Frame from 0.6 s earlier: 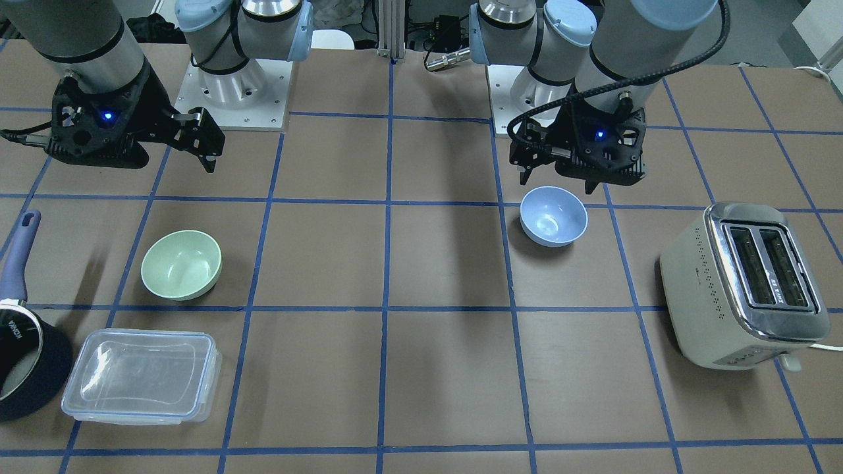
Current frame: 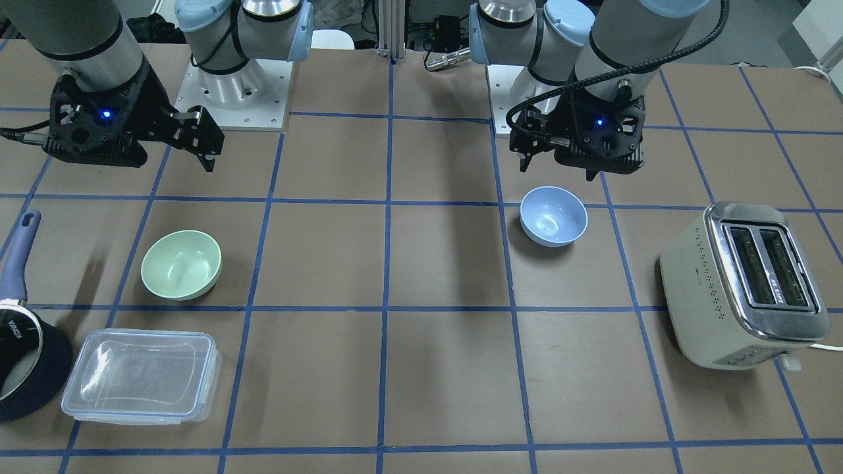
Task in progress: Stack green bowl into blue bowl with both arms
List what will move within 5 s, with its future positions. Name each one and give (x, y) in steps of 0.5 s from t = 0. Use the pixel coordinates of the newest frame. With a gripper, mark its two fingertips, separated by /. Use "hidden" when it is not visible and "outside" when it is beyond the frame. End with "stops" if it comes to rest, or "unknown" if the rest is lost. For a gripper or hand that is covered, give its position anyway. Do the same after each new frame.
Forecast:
green bowl: (182, 265) (182, 265) (182, 265) (182, 265) (183, 265) (188, 265) (192, 265) (192, 268) (190, 273) (187, 278) (264, 291)
blue bowl: (553, 217) (553, 217) (553, 217) (555, 218) (542, 229) (494, 264) (446, 299) (423, 312) (411, 315) (398, 318) (396, 319)
robot's left gripper: (587, 174)/(527, 167) (567, 200)/(516, 193) (553, 214)/(510, 212) (544, 218)/(505, 218) (528, 228)/(524, 229) (501, 261)/(499, 261) (414, 308)/(412, 308) (379, 319)/(376, 319) (365, 320)/(354, 322) (449, 305)/(399, 308) (580, 249)/(519, 244)
robot's right gripper: (211, 168)/(145, 163) (211, 169)/(146, 164) (174, 193)/(113, 183) (141, 251)/(89, 243) (173, 263)/(125, 260) (185, 264)/(139, 263) (178, 267)/(158, 267) (164, 267)/(162, 267) (145, 267)/(143, 267) (150, 280)/(148, 280) (265, 296)/(262, 296)

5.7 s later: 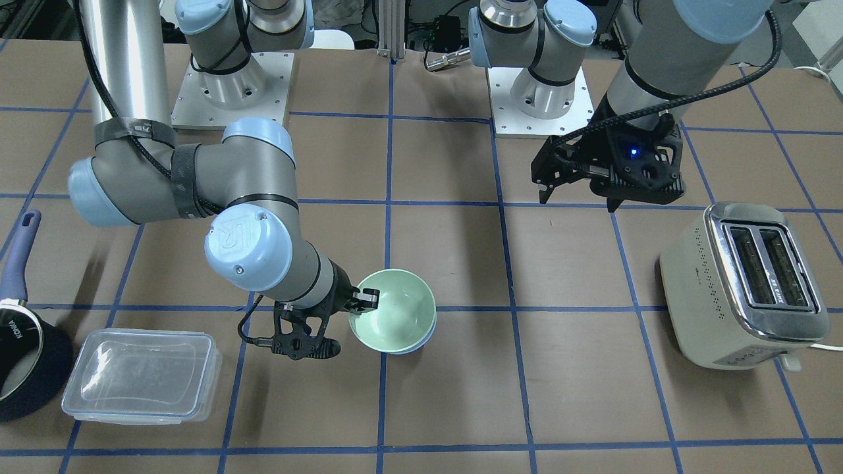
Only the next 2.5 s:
robot's right gripper: (359, 307)/(356, 307) (369, 305)/(366, 305) (377, 312)/(356, 311) (320, 307)/(266, 300) (217, 233)/(154, 222) (219, 178)/(153, 176)

